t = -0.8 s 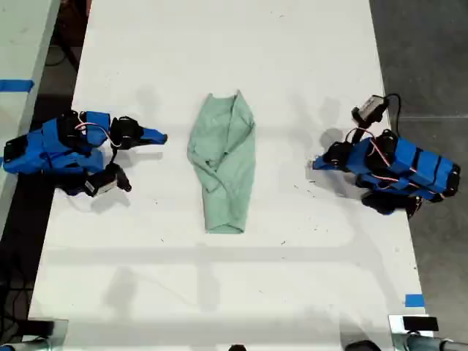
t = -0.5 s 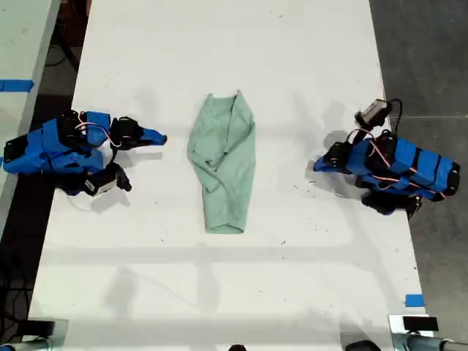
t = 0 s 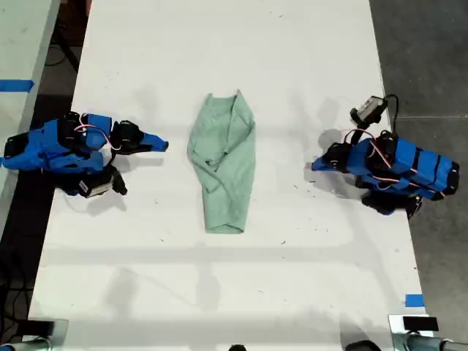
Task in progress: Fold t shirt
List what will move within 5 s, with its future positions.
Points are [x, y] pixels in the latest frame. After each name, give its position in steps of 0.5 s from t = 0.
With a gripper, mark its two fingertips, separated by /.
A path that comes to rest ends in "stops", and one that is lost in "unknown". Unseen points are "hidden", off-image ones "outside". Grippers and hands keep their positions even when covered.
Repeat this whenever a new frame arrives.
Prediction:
light green t-shirt: [223, 161] [223, 161] [223, 161] [223, 161] [222, 176] [220, 191] [220, 199] [221, 200] [220, 197] [223, 182] [226, 169]
robot's left gripper: [167, 147]/[167, 146] [194, 187]/[194, 187] [208, 221]/[219, 222] [214, 226]/[215, 226] [208, 246]/[209, 247] [196, 256]/[196, 256] [200, 253]/[201, 253] [204, 267]/[204, 267] [205, 260]/[205, 260] [231, 165]/[231, 165] [210, 127]/[225, 122]
robot's right gripper: [315, 166]/[315, 166] [289, 182]/[290, 182] [251, 205]/[268, 206] [243, 213]/[248, 213] [242, 238]/[244, 238] [239, 235]/[240, 235] [247, 251]/[268, 248] [235, 257]/[240, 256] [231, 244]/[233, 244] [228, 153]/[229, 154] [257, 129]/[278, 138]

